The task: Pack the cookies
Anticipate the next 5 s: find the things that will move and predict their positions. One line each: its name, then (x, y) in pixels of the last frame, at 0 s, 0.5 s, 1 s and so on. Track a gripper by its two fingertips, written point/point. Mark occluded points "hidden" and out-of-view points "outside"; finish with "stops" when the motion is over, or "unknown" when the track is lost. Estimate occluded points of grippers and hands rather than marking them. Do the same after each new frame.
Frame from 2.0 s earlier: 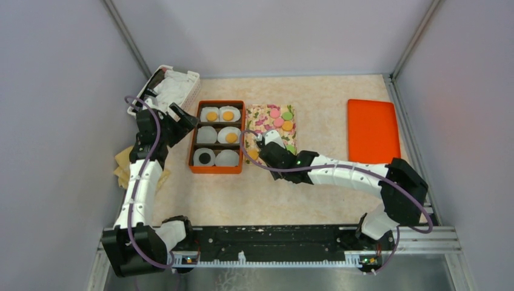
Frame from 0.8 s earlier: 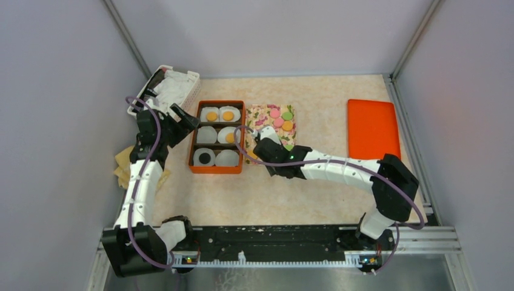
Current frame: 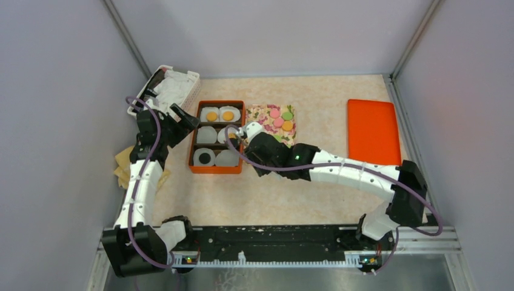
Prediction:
metal tongs: (254, 157) (250, 162) (248, 166) (250, 158) (257, 135) (271, 112) (286, 130) (293, 141) (294, 141) (295, 143) (283, 143)
black cookie: (236, 142) (231, 152) (229, 158) stops
robot's left gripper: (183, 133)/(198, 119) (183, 133)/(198, 120) (184, 133)/(198, 120) (182, 129)/(196, 116) (178, 115)/(193, 102) (179, 98)/(194, 84) (179, 98)/(195, 84) (192, 116)/(208, 104) (189, 115)/(205, 104) (188, 121)/(205, 109) (191, 127)/(206, 115)
robot's right gripper: (255, 164)/(262, 158) (250, 173)/(256, 167) (250, 176)/(258, 168) (254, 165)/(261, 159) (271, 143)/(279, 138) (273, 114)/(281, 111) (284, 140)/(291, 137) (287, 144)/(294, 142) (289, 145)/(296, 143) stops

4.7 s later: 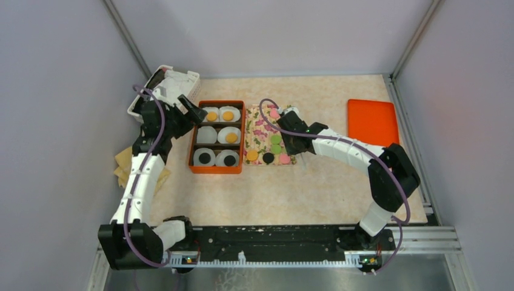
metal tongs: (296, 144) (273, 141) (250, 139) (232, 144) (229, 144) (227, 145) (227, 143) (227, 125) (248, 128) (272, 118) (281, 121)
robot's left gripper: (189, 124)/(205, 112) (190, 129)/(206, 117) (187, 124)/(203, 111) (185, 123)/(202, 110) (181, 123)/(199, 111) (182, 126)/(200, 114) (183, 126)/(202, 115) (182, 125)/(201, 114) (183, 124)/(201, 113) (182, 126)/(200, 115) (192, 139)/(209, 129)
robot's right gripper: (292, 149)/(299, 147) (291, 141)/(298, 139) (263, 142)/(270, 138) (232, 147)/(238, 143) (229, 150)/(234, 145) (228, 151)/(233, 146) (227, 150)/(235, 144) (229, 127)/(239, 120) (250, 136)/(259, 131) (278, 131)/(286, 127) (284, 133)/(292, 131)

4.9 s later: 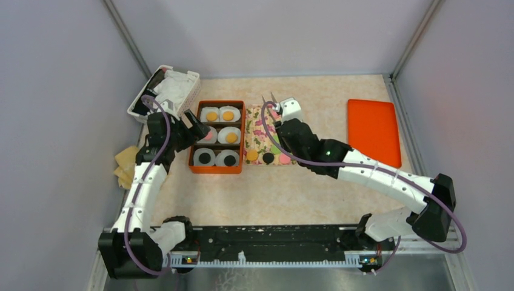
floral tray: (271, 135) (271, 135) (271, 135) (271, 135) (271, 135) (271, 135) (271, 135) (271, 135) (272, 135) (282, 137) (296, 137)
metal tongs: (279, 121) (297, 122) (312, 126) (321, 131) (327, 138) (328, 139) (328, 139) (328, 139) (328, 139) (328, 139) (333, 140)
robot's left gripper: (191, 139)/(209, 128) (193, 138)/(210, 128) (195, 140)/(212, 129) (205, 139)/(222, 130) (210, 137)/(227, 128) stops
robot's right gripper: (283, 133)/(291, 130) (300, 133)/(307, 131) (312, 133)/(319, 132) (316, 135)/(322, 135) (323, 145)/(329, 146) (321, 146)/(335, 147) (313, 126)/(322, 126) (296, 140)/(302, 140) (295, 139)/(297, 139) (307, 140)/(308, 140) (325, 142)/(325, 142)

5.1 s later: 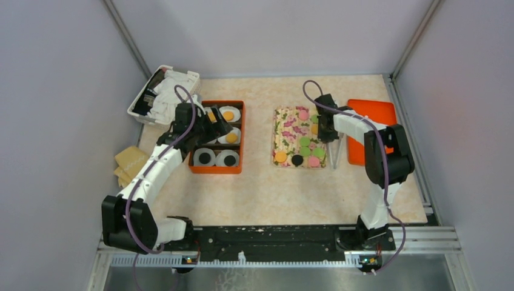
orange compartment box: (218, 137) (218, 137) (218, 137) (218, 137) (218, 137) (225, 139) (227, 150) (231, 163) (234, 169) stops
black cookie: (230, 161) (230, 161) (230, 161) (230, 161) (230, 161) (237, 163) (230, 178) (224, 191) (222, 198) stops
pink cookie: hidden hidden hidden hidden (207, 135) (215, 137) (215, 146) (223, 154) (227, 159) stops
robot's left gripper: (214, 135)/(232, 127) (215, 135)/(233, 128) (216, 136)/(234, 129) (232, 111)/(239, 108) (241, 112)/(251, 110) (254, 114)/(254, 114) (261, 130)/(261, 130) (271, 152)/(271, 152) (271, 152)/(281, 156) (229, 133)/(238, 130) (215, 151)/(224, 146)
robot's right gripper: (326, 141)/(327, 141) (333, 137)/(333, 137) (325, 131)/(334, 132) (321, 118)/(330, 119) (319, 119)/(329, 120) (319, 120)/(328, 122) (317, 127)/(325, 128) (315, 130)/(324, 130) (311, 130)/(320, 131) (277, 129)/(286, 127) (266, 140)/(273, 136)

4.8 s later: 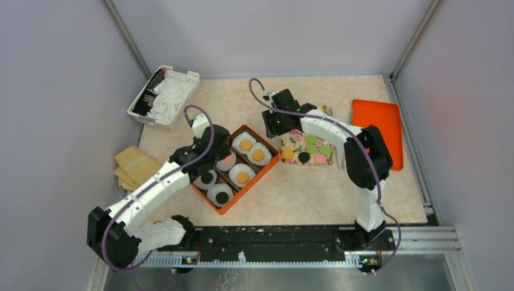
orange compartment box: (234, 169) (231, 171) (232, 170) (231, 158) (238, 155) stops
black cookie: (222, 198) (219, 199) (220, 199) (210, 181) (211, 172) stops
pink cookie: (227, 159) (225, 162) (226, 160) (230, 148) (238, 144) stops
robot's left gripper: (216, 150)/(226, 146) (214, 150)/(224, 146) (212, 149)/(222, 144) (213, 148)/(223, 144) (217, 144)/(228, 140) (219, 142)/(230, 139) (220, 141)/(231, 139) (229, 138)/(240, 136) (233, 137)/(244, 136) (233, 138)/(244, 136) (238, 136)/(254, 134)
robot's right gripper: (267, 135)/(275, 132) (260, 141)/(268, 137) (260, 145)/(262, 143) (265, 143)/(266, 142) (278, 149)/(278, 149) (274, 147)/(285, 146) (306, 121)/(316, 121) (345, 141)/(353, 143) (353, 149)/(360, 151) (349, 153)/(353, 154) (354, 150)/(354, 150)

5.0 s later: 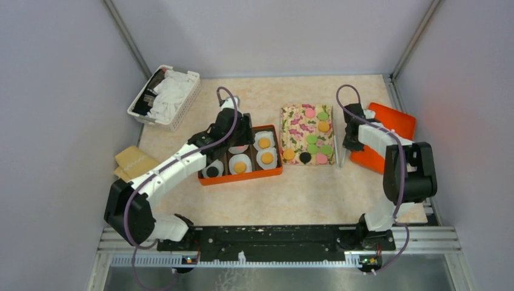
orange lid: (382, 140) (381, 139) (331, 119) (309, 125) (305, 123) (309, 119) (304, 104) (293, 97) (291, 103) (287, 105) (298, 94)
robot's left gripper: (238, 136)/(254, 134) (256, 130)/(274, 129) (282, 128)/(297, 127) (287, 132)/(301, 130) (290, 137)/(301, 133) (296, 136)/(298, 135) (293, 125)/(295, 124) (280, 110)/(282, 108) (279, 116)/(280, 113) (275, 117)/(276, 115) (273, 114)/(277, 106)
robot's right gripper: (354, 150)/(354, 150) (354, 138)/(354, 138) (308, 137)/(309, 137) (293, 143)/(293, 142) (290, 139)/(290, 139) (285, 138)/(285, 138) (287, 137)/(294, 134) (284, 139)/(293, 133) (281, 137)/(289, 131) (282, 137)/(283, 136) (295, 114)/(297, 113)

